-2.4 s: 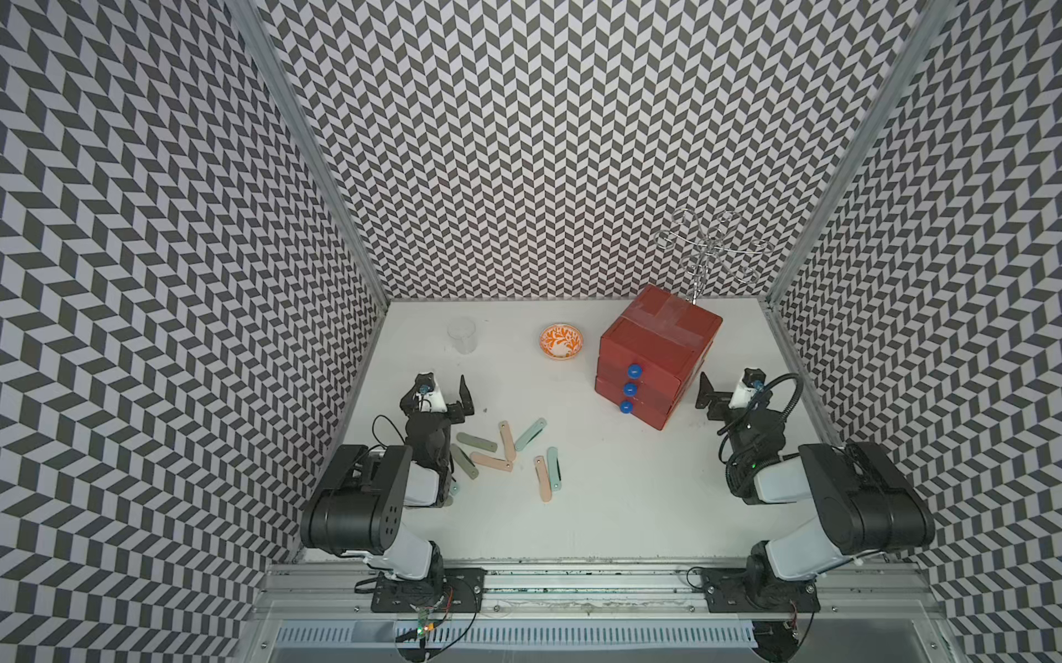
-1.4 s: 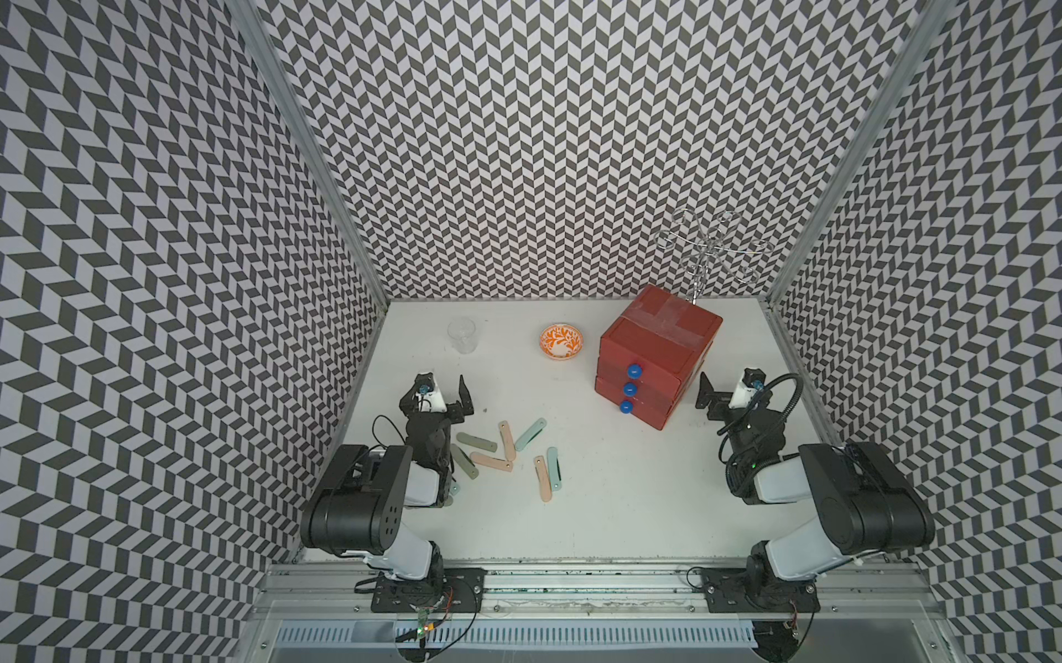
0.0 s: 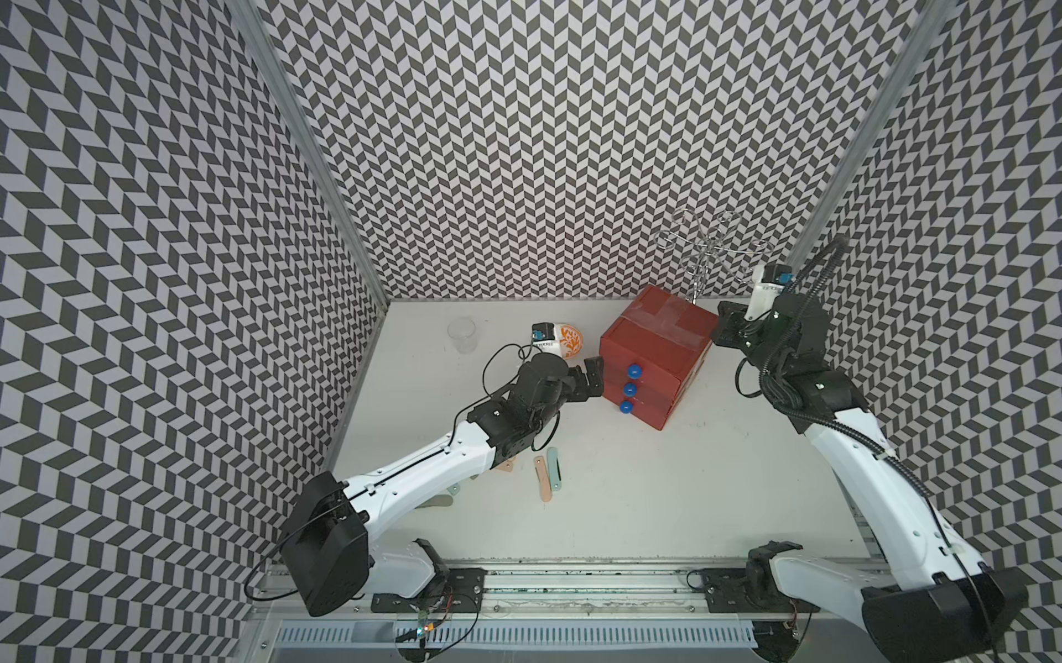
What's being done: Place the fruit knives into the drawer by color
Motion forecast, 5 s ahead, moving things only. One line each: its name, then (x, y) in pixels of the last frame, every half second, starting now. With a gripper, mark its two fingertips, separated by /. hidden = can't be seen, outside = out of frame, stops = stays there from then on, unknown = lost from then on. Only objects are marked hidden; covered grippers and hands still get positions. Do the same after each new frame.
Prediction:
red drawer with blue knob: (654, 350) (654, 350) (654, 350) (654, 350) (654, 350) (654, 350) (654, 350) (654, 350) (652, 351) (644, 362) (630, 378)
left gripper: (586, 360)/(602, 360) (599, 365)/(619, 366) (616, 375)/(636, 381) (620, 372)/(639, 380) (625, 370)/(643, 379) (629, 368)/(645, 378) (630, 367)/(643, 377) (630, 366)/(642, 375) (629, 366)/(639, 376) (620, 378)/(630, 388) (603, 395)/(613, 406)
right gripper: (719, 305)/(730, 312) (687, 312)/(695, 318) (675, 323)/(682, 330) stops

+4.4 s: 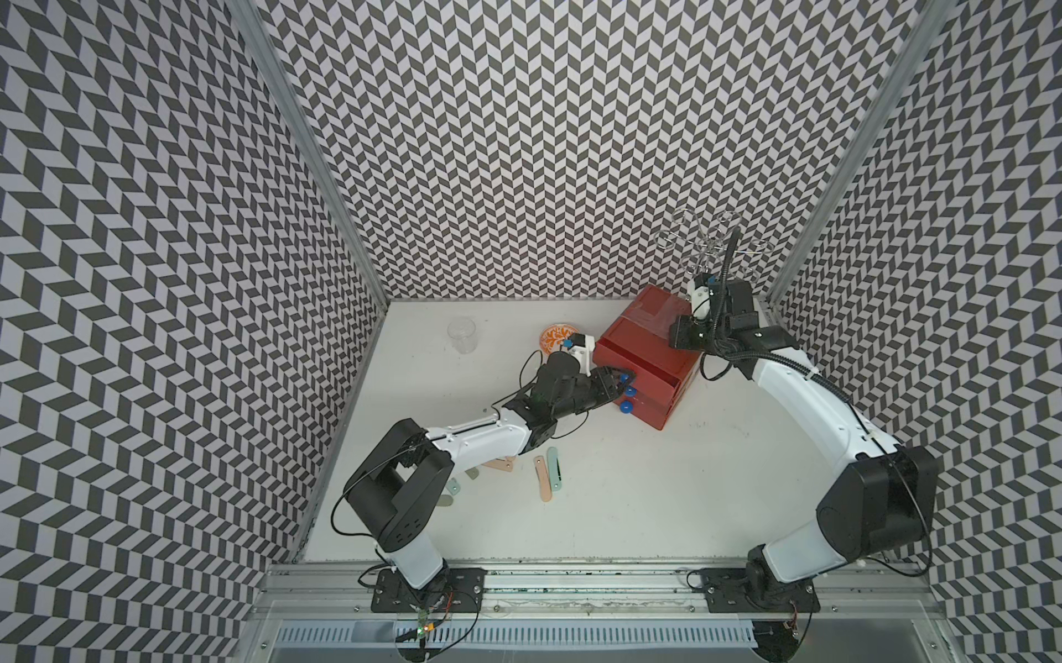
red drawer with blue knob: (647, 358) (631, 378) stops
left gripper: (624, 373)/(634, 383) (604, 396)/(614, 406) (597, 393)/(611, 406) (569, 398)/(589, 405) (537, 408)/(558, 409) (514, 423)/(534, 421) (518, 432)/(540, 433) stops

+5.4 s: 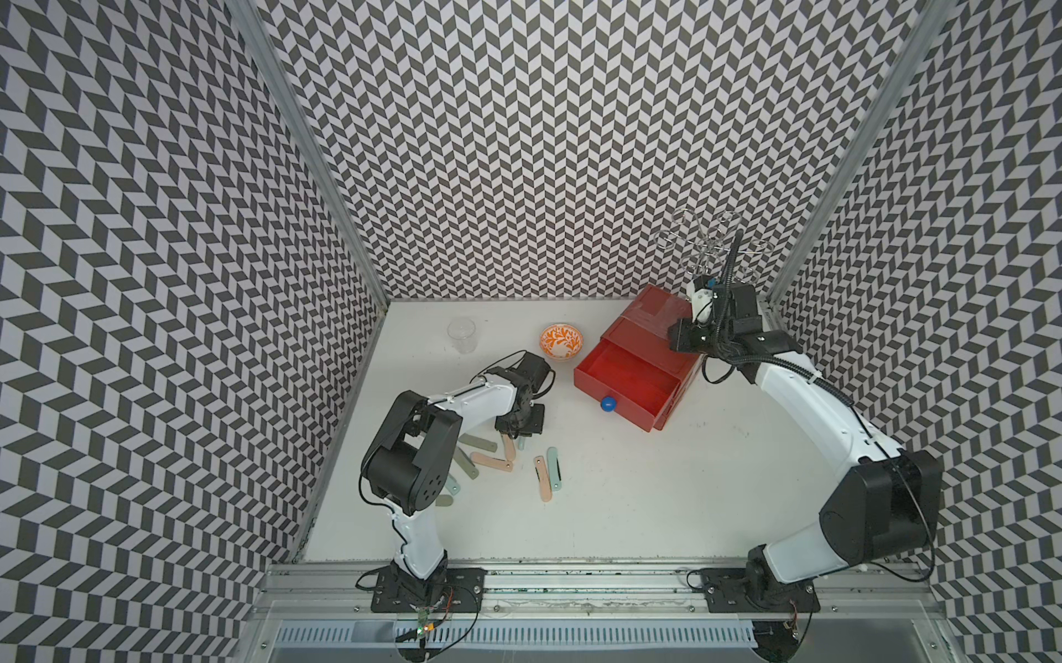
mint green fruit knife: (524, 431) (524, 431) (519, 431) (520, 400) (528, 374) (561, 372) (594, 370) (621, 369) (624, 375) stops
left gripper: (519, 433)/(533, 434) (519, 433)/(533, 434) (514, 431)/(528, 433) (515, 401)/(529, 400) (523, 377)/(536, 374) (556, 375)/(568, 371) (589, 373)/(601, 369) (616, 372)/(628, 367) stops

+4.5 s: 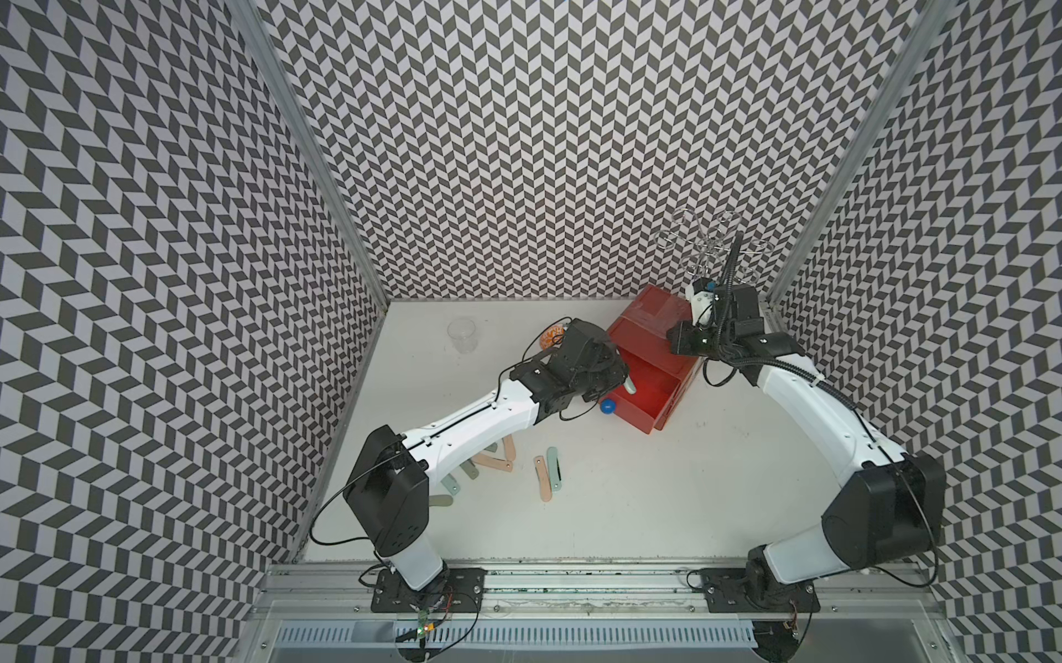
left gripper: (617, 378)/(629, 373) (615, 380)/(631, 371) (613, 376)/(632, 364) (614, 350)/(632, 337) (572, 398)/(593, 390) (544, 453)/(566, 449) (544, 471)/(566, 468) stops

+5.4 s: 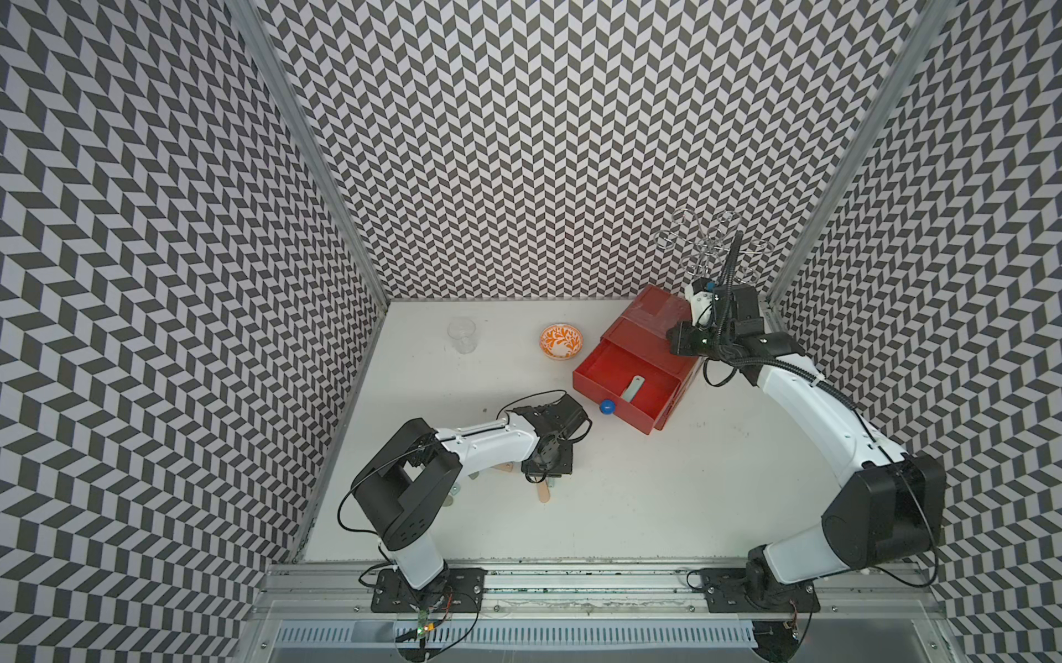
mint green fruit knife: (553, 466) (551, 464) (547, 456) hidden hidden hidden (609, 360) (616, 367) (619, 372) (621, 376) (627, 380)
left gripper: (548, 471)/(561, 471) (546, 469)/(560, 469) (542, 462)/(555, 462) (543, 437)/(556, 435) (549, 407)/(562, 403) (573, 378)/(585, 374) (602, 365)/(614, 360) (610, 372)/(621, 367) stops

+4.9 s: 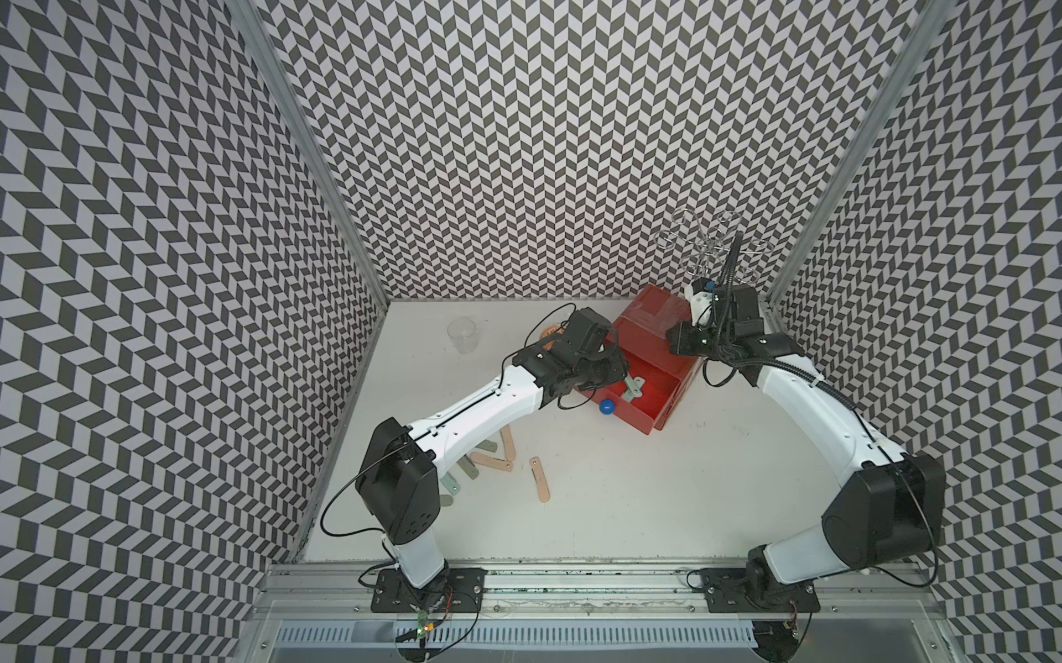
left gripper: (609, 380)/(629, 371) (609, 373)/(631, 363) (573, 441)/(592, 433) (493, 456)/(513, 444) (438, 471)/(468, 449) (429, 475)/(463, 453) (423, 486)/(458, 464) (427, 484)/(459, 465) (428, 482)/(458, 467) (433, 479)/(455, 467) (435, 477)/(451, 467)

